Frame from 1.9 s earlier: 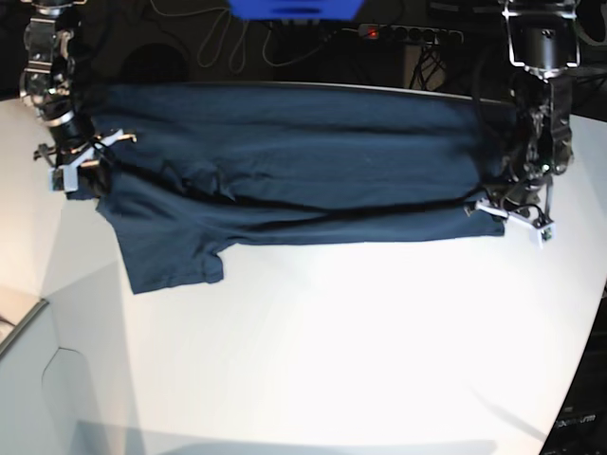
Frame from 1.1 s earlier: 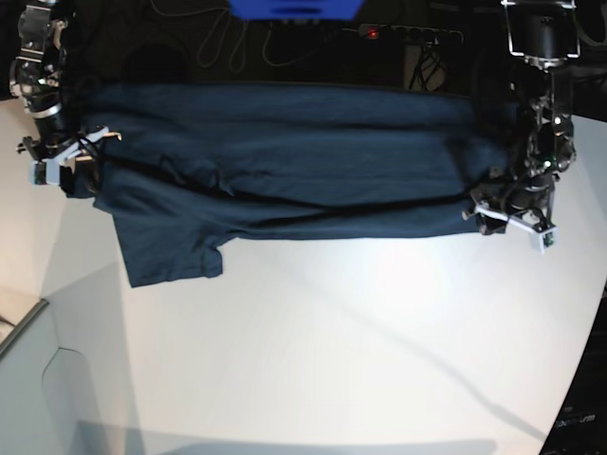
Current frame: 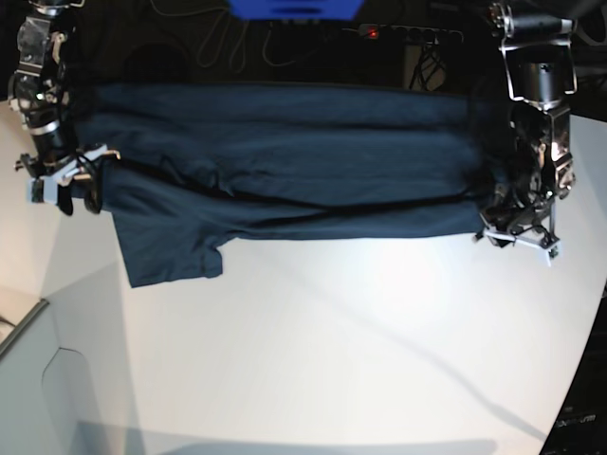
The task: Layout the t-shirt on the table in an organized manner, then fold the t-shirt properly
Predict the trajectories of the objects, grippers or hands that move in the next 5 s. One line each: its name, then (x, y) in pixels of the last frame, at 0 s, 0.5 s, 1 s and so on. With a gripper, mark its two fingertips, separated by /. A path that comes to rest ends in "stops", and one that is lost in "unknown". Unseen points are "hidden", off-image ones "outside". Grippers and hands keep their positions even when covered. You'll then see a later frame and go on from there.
dark blue t-shirt: (287, 166) (287, 166) (288, 167) (289, 175) (291, 182) (292, 184) (297, 160) (298, 154) (298, 151) stops
robot's left gripper: (510, 229)/(494, 239) (502, 233)/(501, 234) (504, 233)/(502, 234) (504, 233)/(502, 234) (514, 278)/(513, 279) (516, 278)/(514, 279) (533, 226)/(532, 227) (540, 217)/(538, 218) (537, 190)/(536, 191) (537, 192)/(536, 193) (542, 197)/(541, 198)
robot's right gripper: (98, 213)/(74, 214) (119, 272)/(96, 273) (135, 247)/(107, 252) (146, 245)/(143, 246) (117, 300)/(116, 300) (124, 285)/(122, 285) (125, 203)/(124, 203) (126, 185)/(124, 186) (127, 166)/(125, 167) (117, 169)/(116, 169) (99, 177)/(98, 178)

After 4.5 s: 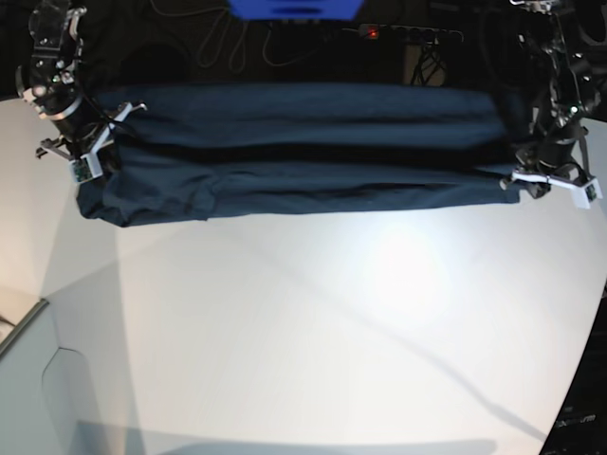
dark blue t-shirt: (298, 150) (298, 148) (299, 145) (299, 144) (299, 144) (299, 144) (296, 147) (294, 163) (286, 171) (254, 172) (237, 172)
robot's left gripper: (537, 192)/(536, 193) (542, 197)/(541, 198) (540, 187)/(539, 188) (530, 163)/(529, 164) (536, 155)/(505, 168) (534, 145)/(505, 160) (512, 163)/(510, 164) (513, 205)/(511, 206) (507, 242)/(504, 243) (332, 215)/(329, 215) (275, 220)/(272, 220)
robot's right gripper: (117, 169)/(116, 169) (99, 177)/(98, 178) (107, 157)/(106, 158) (116, 148)/(115, 148) (129, 150)/(128, 150) (131, 150)/(130, 150) (131, 154)/(130, 154) (140, 179)/(139, 179) stops

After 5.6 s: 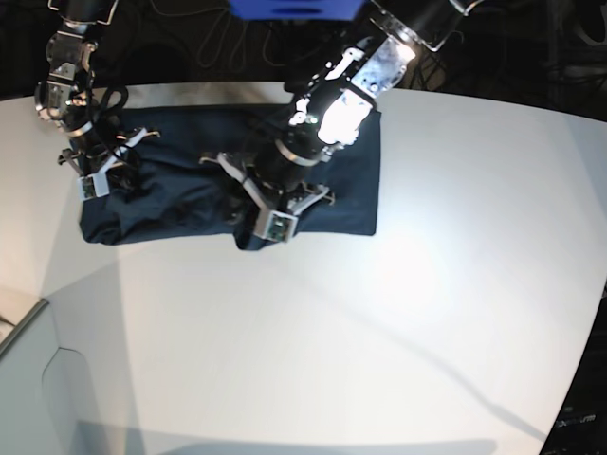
dark blue t-shirt: (233, 172) (231, 172) (218, 171) (205, 171) (202, 171) (202, 171) (201, 171) (199, 173) (202, 170) (215, 173) (228, 176)
robot's left gripper: (247, 219)/(233, 214) (316, 235)/(286, 227) (293, 191)/(266, 181) (244, 183)/(218, 165) (387, 204)/(358, 196) (403, 197)/(375, 191) (403, 198)/(375, 192) (430, 202)/(402, 198) (442, 185)/(415, 184) (434, 194)/(408, 194) (419, 199)/(393, 201)
robot's right gripper: (137, 181)/(136, 181) (136, 181)/(135, 181) (136, 181)/(135, 182) (116, 177)/(93, 180) (93, 200)/(65, 201) (88, 191)/(62, 191) (89, 188)/(63, 186) (90, 191)/(82, 190) (89, 188)/(84, 188) (93, 222)/(87, 222) (140, 213)/(134, 215)

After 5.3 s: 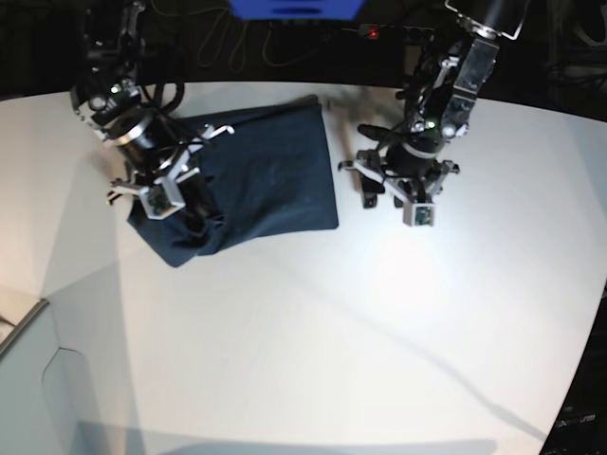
dark blue t-shirt: (237, 178) (263, 177) (264, 178) (264, 178) (265, 177) (265, 177) (265, 177) (265, 177) (265, 177) (270, 178) (288, 181)
robot's left gripper: (396, 204)/(370, 204) (396, 214)/(369, 214) (415, 205)/(388, 204) (435, 196)/(409, 197) (455, 207)/(430, 209) (471, 193)/(446, 196) (484, 182)/(460, 187) (408, 211)/(369, 212) (325, 213)/(279, 206) (307, 221)/(299, 220) (332, 231)/(329, 230)
robot's right gripper: (213, 214)/(207, 217) (285, 191)/(280, 195) (269, 207)/(265, 211) (285, 187)/(261, 209) (191, 260)/(160, 277) (239, 196)/(212, 218) (318, 162)/(295, 193) (213, 216)/(182, 238) (201, 218)/(170, 239) (192, 220)/(161, 240) (193, 219)/(161, 240)

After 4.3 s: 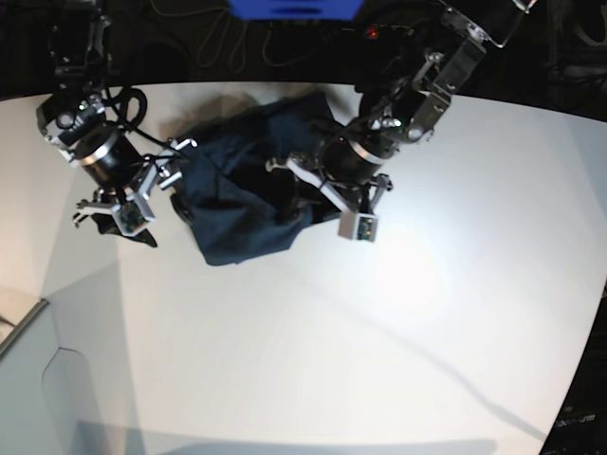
dark blue t-shirt: (265, 177) (282, 180) (300, 183) (305, 182) (306, 182) (307, 182) (311, 182) stops
robot's left gripper: (310, 219)/(289, 216) (302, 239)/(299, 239) (380, 200)/(377, 200) (407, 168)/(394, 172) (403, 174)/(401, 175) (406, 178)/(404, 179) (414, 178)/(412, 178) (429, 173)/(411, 179) (429, 152)/(392, 163) (422, 112)/(385, 123) (411, 143)/(377, 160)
robot's right gripper: (191, 220)/(160, 240) (192, 220)/(161, 240) (195, 219)/(163, 240) (203, 217)/(171, 237) (237, 158)/(204, 183) (293, 126)/(265, 157) (332, 81)/(312, 116) (329, 70)/(313, 106) (280, 174)/(253, 207) (253, 229)/(224, 255) (256, 218)/(229, 239)

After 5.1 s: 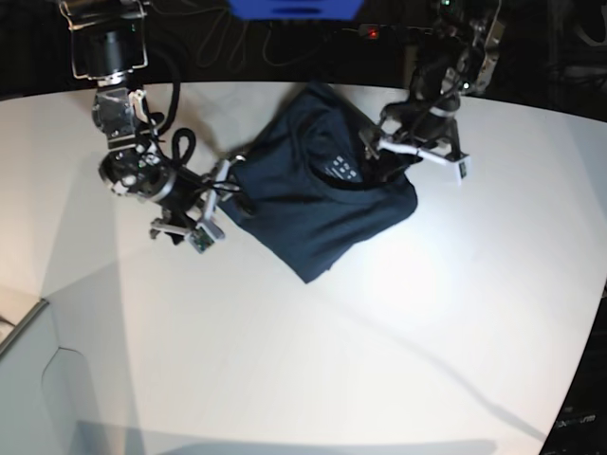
dark blue t-shirt: (314, 183) (298, 190) (285, 186) (280, 184) (280, 184) (280, 183) (285, 179) (289, 175) (294, 173) (303, 165) (303, 165)
robot's left gripper: (406, 156)/(372, 173) (392, 216)/(359, 237) (405, 220)/(368, 237) (345, 173)/(308, 188) (342, 173)/(306, 189) (311, 178)/(309, 179) (337, 183)/(335, 183) (324, 137)/(323, 137) (350, 152)/(348, 152) (375, 135)/(359, 139) (395, 143)/(364, 152)
robot's right gripper: (250, 209)/(224, 231) (234, 178)/(208, 199) (206, 210)/(176, 231) (196, 212)/(165, 231) (196, 204)/(166, 224) (196, 204)/(166, 223) (198, 203)/(167, 223) (204, 202)/(173, 222) stops

